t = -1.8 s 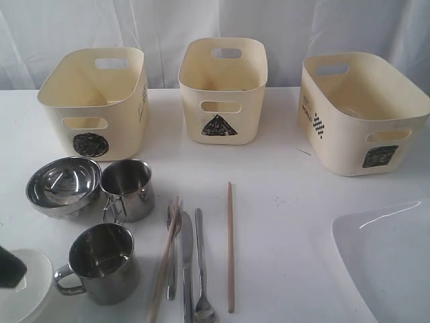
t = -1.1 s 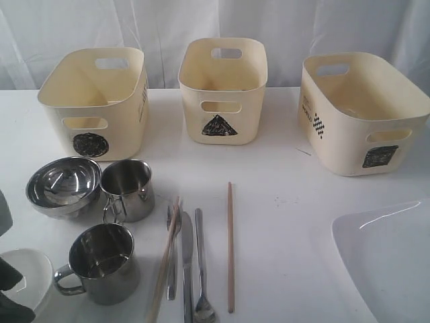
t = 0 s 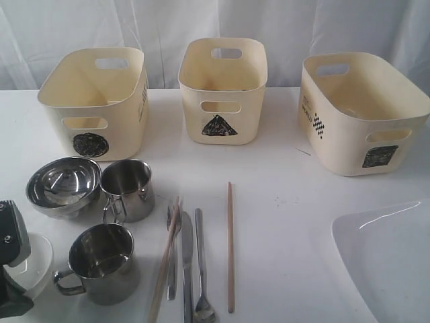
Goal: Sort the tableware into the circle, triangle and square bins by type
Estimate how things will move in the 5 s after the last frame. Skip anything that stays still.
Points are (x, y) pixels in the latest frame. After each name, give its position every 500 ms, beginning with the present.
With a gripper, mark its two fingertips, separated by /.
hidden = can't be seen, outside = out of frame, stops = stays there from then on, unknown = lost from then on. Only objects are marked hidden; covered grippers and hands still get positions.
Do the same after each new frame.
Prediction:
small white bowl: (18, 267) hidden hidden hidden (75, 55) (81, 72) (88, 104) (93, 123) stops
steel bowl: (64, 187) (64, 187) (64, 187) (64, 187) (64, 187) (64, 187) (64, 187) (64, 187) (64, 187) (62, 187) (49, 180)
robot's left gripper: (33, 256)/(37, 262) (18, 246)/(20, 254) outside outside/(86, 2) (104, 21)/(109, 24) (107, 31)/(122, 39) outside (29, 88)/(31, 88) (39, 119)/(67, 121) (47, 142)/(84, 141) (56, 154)/(75, 153)

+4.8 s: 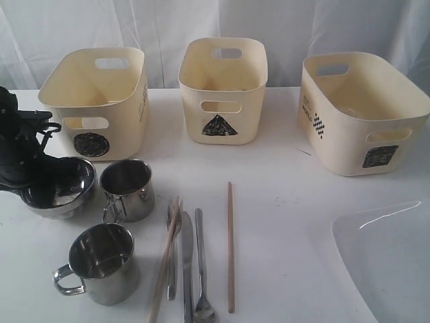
small white bowl: (93, 123) (93, 123) (93, 123) (93, 123) (96, 119) (110, 102) (118, 100) stops
steel bowl: (58, 188) (34, 169) (43, 33) (103, 66) (103, 75) (92, 98) (97, 99) stops
steel mug with wire handle: (127, 190) (127, 190) (127, 190) (127, 190) (127, 190) (127, 190) (127, 190) (127, 190) (127, 190) (123, 189) (94, 142)
robot's left gripper: (58, 153)/(85, 151) (24, 140)/(35, 141) outside outside/(105, 1) outside/(116, 2) outside (39, 79)/(42, 78) (96, 123)/(100, 122) (87, 123)/(121, 115) (111, 156)/(123, 153) (92, 113)/(97, 113)

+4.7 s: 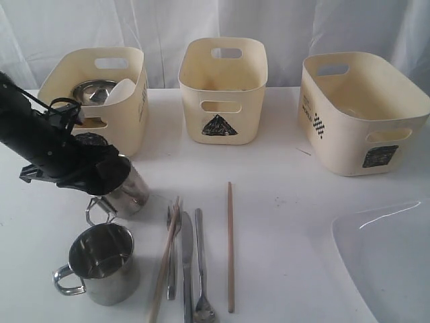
steel mug with wire handle: (119, 188) (78, 110) (72, 30) (79, 61) (87, 91) (90, 103) stops
steel mug with flat handle: (102, 264) (102, 264) (102, 264) (102, 264) (102, 264) (102, 264) (102, 264) (102, 264) (101, 261) (90, 222) (96, 158)
robot's left gripper: (113, 150)/(117, 149) (53, 39)/(59, 39) outside outside outside (18, 42)/(21, 42) (84, 175)/(87, 175) (71, 182)/(104, 184) (106, 203)/(124, 213) (84, 120)/(89, 124) outside

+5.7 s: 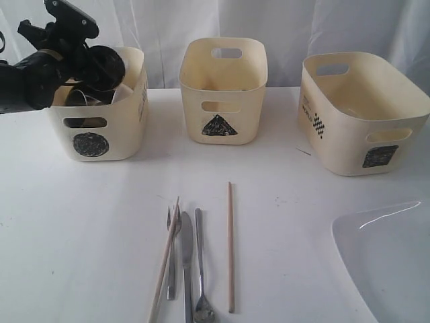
steel mug with flat handle: (103, 68) (90, 48) (77, 29) (87, 68) (93, 94) stops

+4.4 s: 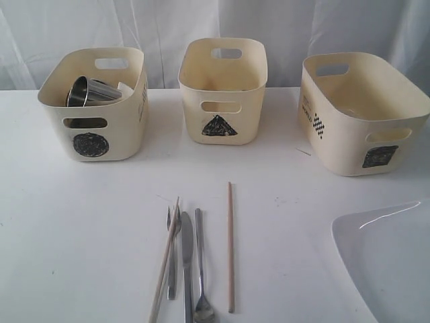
robot's right gripper: outside outside outside outside outside outside outside outside outside (316, 59)/(316, 59) outside

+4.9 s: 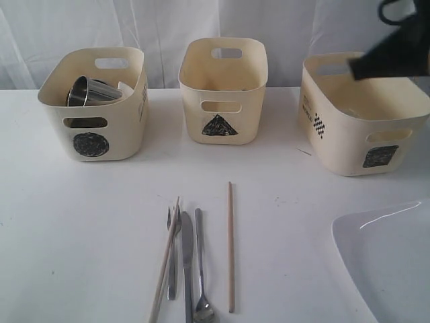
wooden chopstick: (165, 261) (165, 261) (165, 261) (165, 261) (165, 261) (170, 262) (149, 265) (138, 266) (137, 271) (138, 275) hidden
robot's right gripper: (427, 29)/(427, 29) (271, 205)/(271, 205) (147, 252)/(147, 252) (124, 272)/(160, 250) (145, 275)/(176, 254) (169, 274)/(182, 265) (172, 261)/(173, 260) (110, 281)/(143, 263) (125, 297)/(148, 281) (146, 290)/(150, 286) (174, 97)/(178, 95)

